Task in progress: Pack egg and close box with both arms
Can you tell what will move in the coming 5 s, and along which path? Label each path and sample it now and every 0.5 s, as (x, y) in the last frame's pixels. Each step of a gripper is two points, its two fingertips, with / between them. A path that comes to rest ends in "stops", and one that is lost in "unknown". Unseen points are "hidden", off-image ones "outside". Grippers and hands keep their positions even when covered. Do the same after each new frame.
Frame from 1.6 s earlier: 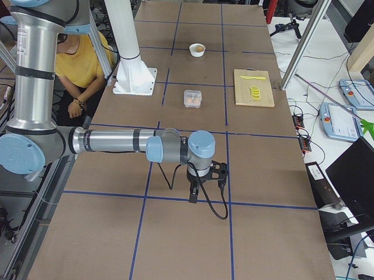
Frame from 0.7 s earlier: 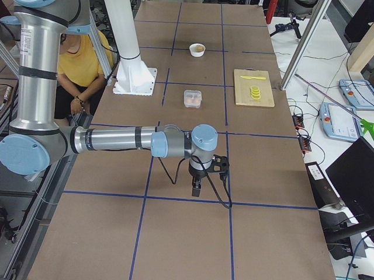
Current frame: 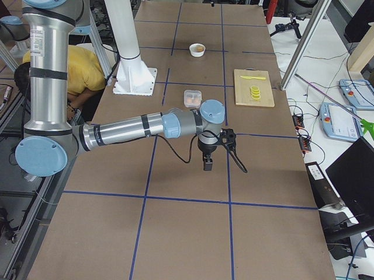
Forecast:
robot's left gripper: (217, 4)/(212, 7) (227, 2)/(220, 5) (218, 14)/(211, 15) (212, 30)/(207, 32) (207, 39)/(203, 42) (200, 45)/(197, 48) (199, 46)/(196, 49) (199, 47)/(196, 50) (199, 48)/(196, 51) stops
robot's right gripper: (204, 151)/(206, 168) (216, 137)/(220, 154) (220, 135)/(223, 152) (220, 136)/(222, 154) stops

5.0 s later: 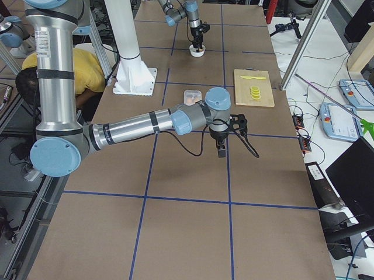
brown egg: (199, 48) (199, 48) (200, 48) (201, 45) (202, 50) (202, 59) (201, 68) (199, 75) (196, 82) (193, 89) (194, 92)
robot's left gripper: (200, 50)/(197, 53) (200, 50)/(197, 53) (200, 50)/(198, 53) (201, 46)/(198, 48) (207, 45)/(204, 46) (214, 50)/(210, 52) (205, 65)/(200, 67) (200, 81)/(194, 83) (196, 88)/(190, 90) stops

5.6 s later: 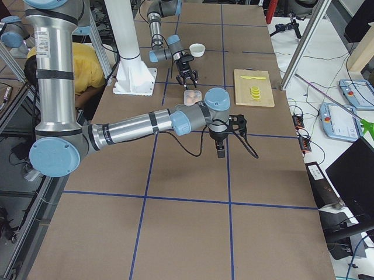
robot's left gripper: (195, 88)/(188, 91) (196, 88)/(188, 91) (197, 86)/(188, 88) (205, 76)/(196, 78) (220, 47)/(212, 53) (229, 20)/(222, 27) outside/(219, 5) outside stops
robot's right gripper: (218, 139)/(221, 156) (218, 139)/(221, 156) (218, 139)/(220, 156) (218, 139)/(220, 156) (218, 139)/(220, 156) (218, 140)/(220, 157) (217, 140)/(220, 157) (217, 140)/(219, 157) (209, 129)/(208, 144) (198, 111)/(197, 125) (196, 89)/(194, 102)

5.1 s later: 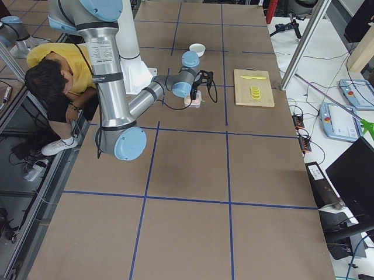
robot's right gripper: (197, 86)/(194, 99) (204, 98)/(202, 110) (214, 117)/(216, 130) (210, 150)/(212, 166) (198, 171)/(195, 190) (191, 181)/(189, 201) (194, 183)/(193, 204) (194, 184)/(194, 205) (195, 181)/(195, 201) stops

